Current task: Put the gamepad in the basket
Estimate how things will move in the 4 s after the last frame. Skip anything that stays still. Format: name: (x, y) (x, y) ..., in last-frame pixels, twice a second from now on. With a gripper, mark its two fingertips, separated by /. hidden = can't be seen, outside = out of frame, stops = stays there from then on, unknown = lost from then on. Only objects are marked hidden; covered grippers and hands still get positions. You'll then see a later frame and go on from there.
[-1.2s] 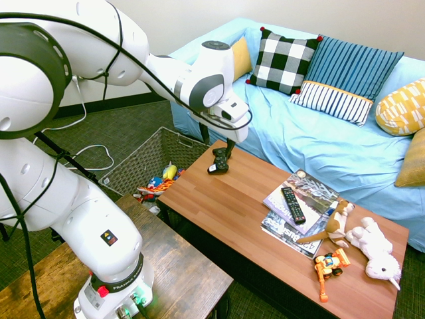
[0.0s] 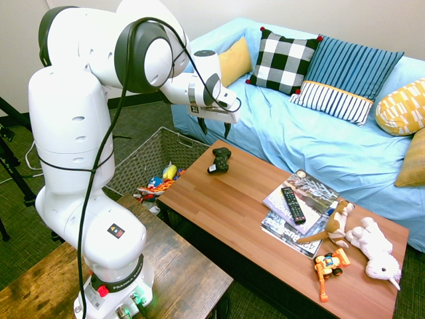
black gamepad: (220, 161) (220, 161) (220, 161) (220, 161) (220, 161) (218, 156) (192, 138) (173, 137) (163, 152)
gripper: (226, 137)/(208, 133) (225, 148)/(208, 145) (226, 156)/(210, 153) (229, 163)/(214, 159) (231, 164)/(216, 159) (226, 160)/(217, 157) (202, 135)/(192, 133) (174, 146)/(165, 145) (171, 153)/(162, 152)

